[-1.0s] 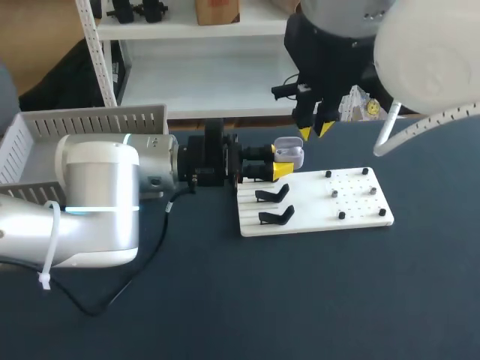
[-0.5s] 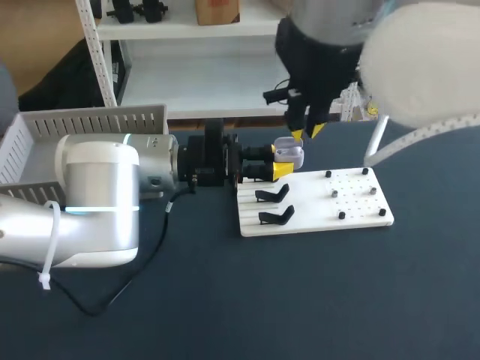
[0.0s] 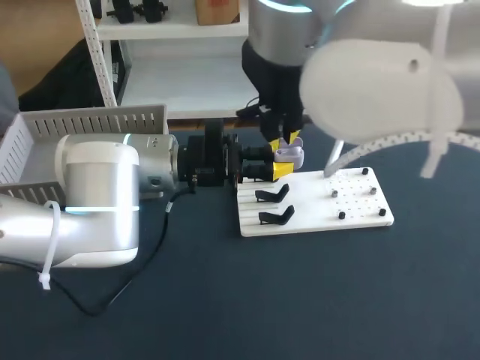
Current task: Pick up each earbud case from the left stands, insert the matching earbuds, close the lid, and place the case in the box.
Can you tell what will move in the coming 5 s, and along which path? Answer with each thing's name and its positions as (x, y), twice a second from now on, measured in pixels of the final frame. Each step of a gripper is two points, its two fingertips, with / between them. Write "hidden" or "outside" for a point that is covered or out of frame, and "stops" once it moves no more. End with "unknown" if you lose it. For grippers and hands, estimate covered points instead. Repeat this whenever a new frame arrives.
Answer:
robot's right gripper: (279, 144)/(287, 141) (281, 149)/(289, 146) (282, 149)/(291, 145) (281, 148)/(289, 145) (282, 151)/(290, 148) (283, 156)/(291, 153) (277, 157)/(292, 152) (275, 147)/(291, 141) (287, 125)/(304, 122) (291, 139)/(307, 135) (295, 145)/(313, 142)

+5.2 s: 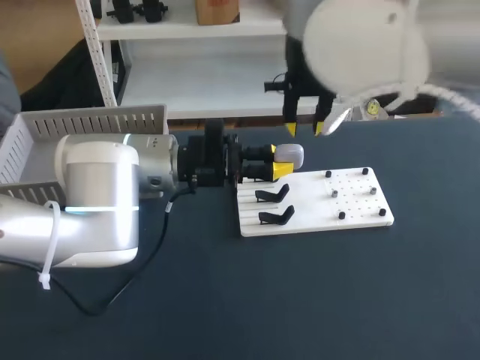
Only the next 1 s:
lavender earbud case: (289, 157) (253, 128) (153, 110)
robot's left gripper: (291, 157)/(292, 165) (254, 126)/(255, 136) (154, 107)/(156, 117)
robot's right gripper: (297, 132)/(316, 131) (337, 166)/(362, 170) (340, 185)/(364, 190)

